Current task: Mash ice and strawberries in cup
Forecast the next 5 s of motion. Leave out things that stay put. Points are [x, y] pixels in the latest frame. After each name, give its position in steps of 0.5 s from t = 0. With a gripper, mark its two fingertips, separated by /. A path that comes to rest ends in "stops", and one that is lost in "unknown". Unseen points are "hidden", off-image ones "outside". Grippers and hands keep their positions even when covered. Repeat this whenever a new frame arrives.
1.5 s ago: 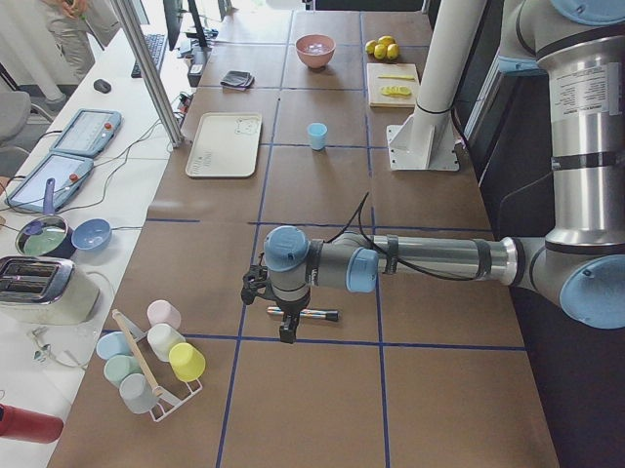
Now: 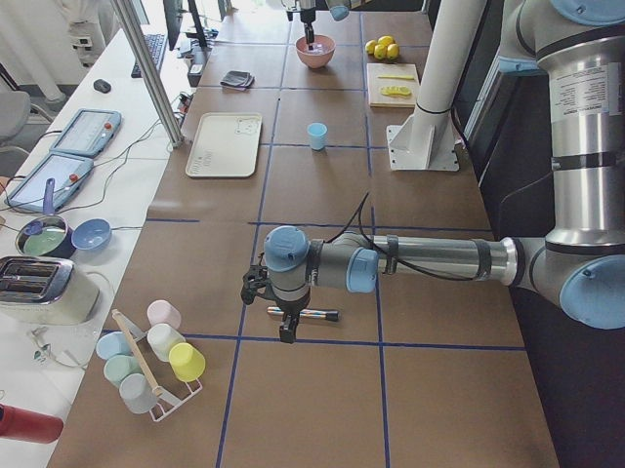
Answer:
clear ice cube: [312, 50] [312, 50] [311, 49] [306, 47] [294, 50] [293, 69] [307, 101] [312, 114] [318, 127] hidden hidden
robot's right gripper: [312, 50]/[309, 44] [313, 52]/[311, 47] [313, 51]/[312, 49] [306, 45]/[306, 43] [292, 42]/[291, 39] [291, 71]/[291, 69] [308, 103]/[309, 99] [322, 123]/[323, 119] [319, 128]/[320, 124] [316, 129]/[318, 124] [311, 127]/[315, 113]

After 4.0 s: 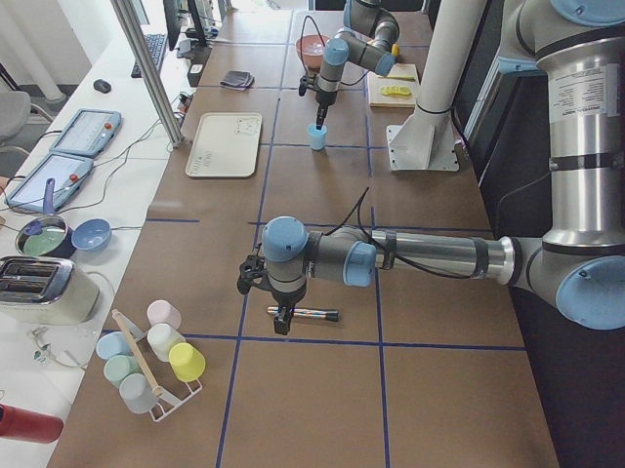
clear ice cube: [321, 49] hidden hidden hidden [321, 49] [321, 49] [321, 49] [321, 49] [321, 49] [318, 47] [309, 41]
robot's right gripper: [319, 128]/[320, 124] [316, 129]/[318, 123] [310, 125]/[314, 112] [297, 82]/[298, 70] [309, 45]/[307, 35] [322, 41]/[319, 32] [322, 45]/[320, 38] [322, 49]/[320, 42] [323, 50]/[322, 46] [322, 48]/[321, 46] [310, 43]/[309, 40]

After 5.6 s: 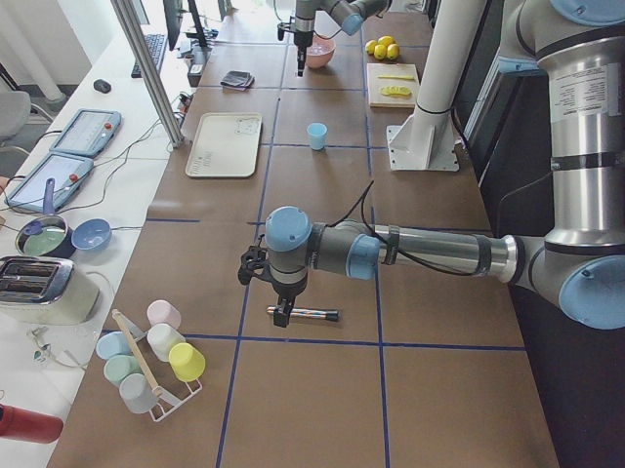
clear ice cube: [300, 75] [308, 95] [315, 114] [319, 124] hidden hidden hidden hidden hidden hidden hidden
robot's right gripper: [301, 78]/[301, 75] [310, 111]/[311, 108] [318, 122]/[319, 119] [320, 126]/[321, 120] [312, 121]/[316, 108] [299, 81]/[300, 69] [307, 50]/[305, 40] [317, 44]/[315, 34] [316, 48]/[315, 38] [316, 49]/[315, 41] [317, 49]/[316, 44]

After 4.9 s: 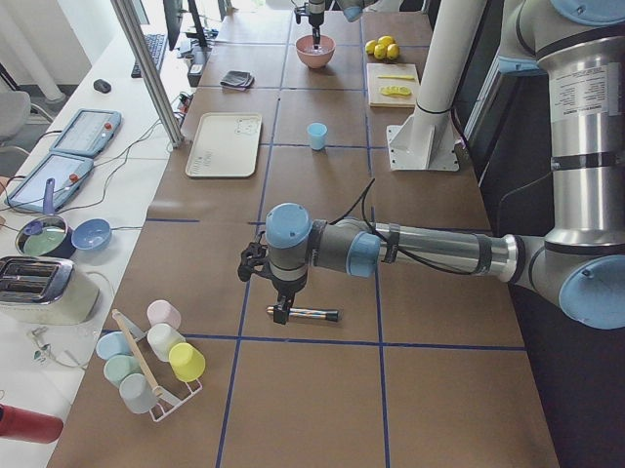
clear ice cube: [316, 49] [311, 51] [305, 52] [303, 60] [311, 91] hidden hidden hidden hidden hidden hidden
robot's right gripper: [317, 49]/[316, 43] [318, 49]/[317, 45] [314, 44]/[313, 41] [301, 61]/[301, 58] [312, 92]/[312, 88] [317, 114]/[318, 111] [318, 120]/[320, 114] [314, 120]/[318, 106] [284, 87]/[287, 74] [273, 30]/[272, 20] [301, 3]/outside

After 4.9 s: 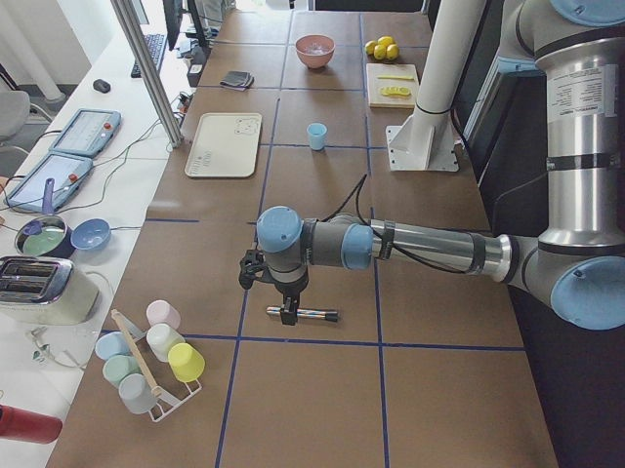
red strawberry: hidden hidden hidden [306, 257] [306, 257] [306, 257] [306, 257] [305, 256] [304, 251] [302, 246] [306, 206]
robot's left gripper: [294, 319]/[301, 286] [288, 314]/[296, 282] [259, 290]/[270, 260] [262, 259]/[274, 232] [282, 257]/[290, 232] [293, 262]/[299, 239] [297, 269]/[303, 246] [299, 268]/[305, 246] [302, 264]/[305, 253] [302, 253]/[305, 245] [303, 209]/[305, 201]
robot's right gripper: [294, 8]/outside outside outside stops

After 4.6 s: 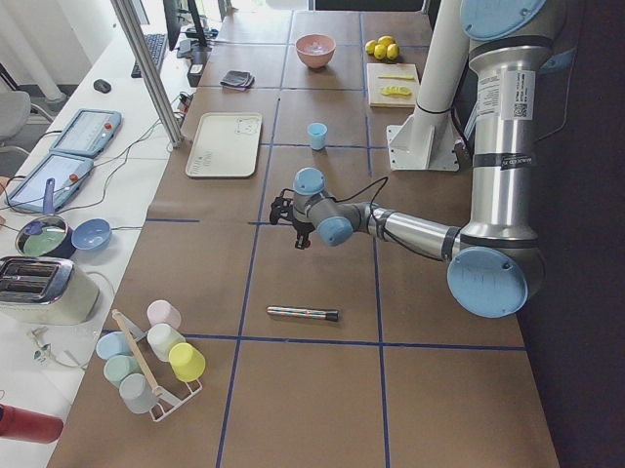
red strawberry: [302, 245] [307, 197] [312, 150] [316, 112] hidden hidden hidden hidden hidden hidden hidden
robot's left gripper: [302, 248]/[305, 240] [302, 194]/[304, 187] [311, 134]/[312, 128] [317, 113]/[316, 108] [319, 118]/[318, 113] [320, 120]/[318, 111] [319, 124]/[318, 108] [292, 158]/[298, 142] [262, 221]/[275, 200] [272, 281]/[285, 252] [268, 301]/[276, 271]

